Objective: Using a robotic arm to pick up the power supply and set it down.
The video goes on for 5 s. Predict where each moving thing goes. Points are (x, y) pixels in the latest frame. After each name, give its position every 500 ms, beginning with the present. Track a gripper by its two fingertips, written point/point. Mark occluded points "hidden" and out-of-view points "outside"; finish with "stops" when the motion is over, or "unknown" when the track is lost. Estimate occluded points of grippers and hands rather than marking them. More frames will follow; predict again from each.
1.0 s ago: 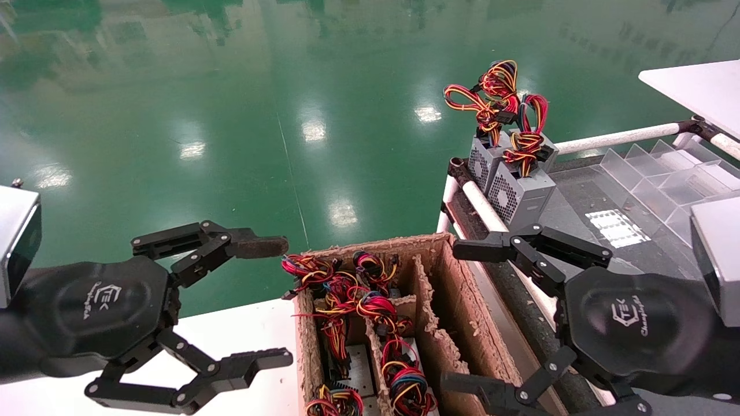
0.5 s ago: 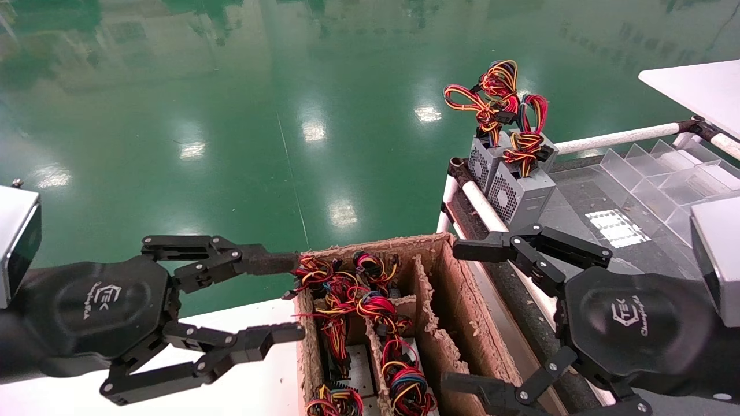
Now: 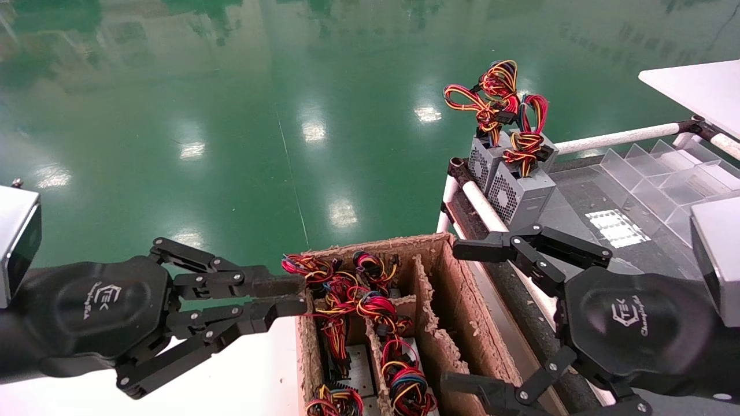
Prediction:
grey power supply with bundled cables: (412, 401) (412, 401) (412, 401) (412, 401) (412, 401) (412, 401) (412, 401) (412, 397) (419, 365) (428, 326) (467, 230)
robot's left gripper: (305, 312)/(304, 280) (306, 299)/(306, 291) (306, 304)/(305, 286) (301, 327)/(300, 267) (289, 355)/(289, 248) (282, 365)/(283, 241) stops
robot's right gripper: (446, 377)/(453, 274) (446, 377)/(453, 274) (440, 372)/(450, 281) (431, 386)/(441, 317) (417, 405)/(424, 342) (413, 411)/(418, 355) (410, 400)/(412, 369) (405, 380)/(406, 370) (403, 336)/(404, 331) (426, 261)/(428, 255) (489, 160)/(492, 155)

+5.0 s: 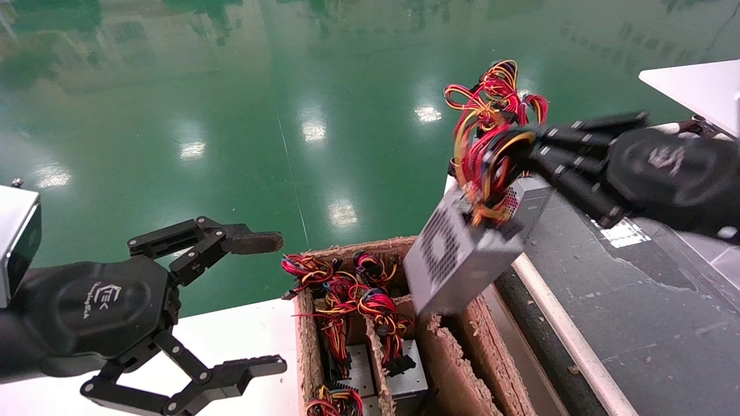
grey power supply with bundled cables: (467, 230) (556, 207) (561, 204) (565, 201) (564, 194) (555, 183) stops
robot's right gripper: (489, 160)/(492, 155) (567, 133)/(570, 129) (610, 133)/(613, 130) (593, 140)/(595, 137) (565, 134)/(568, 131) (546, 126)/(548, 123) (539, 122)/(541, 119) (541, 130)/(543, 127) (548, 134)/(555, 127) (560, 141)/(579, 123) (594, 97)/(631, 71)

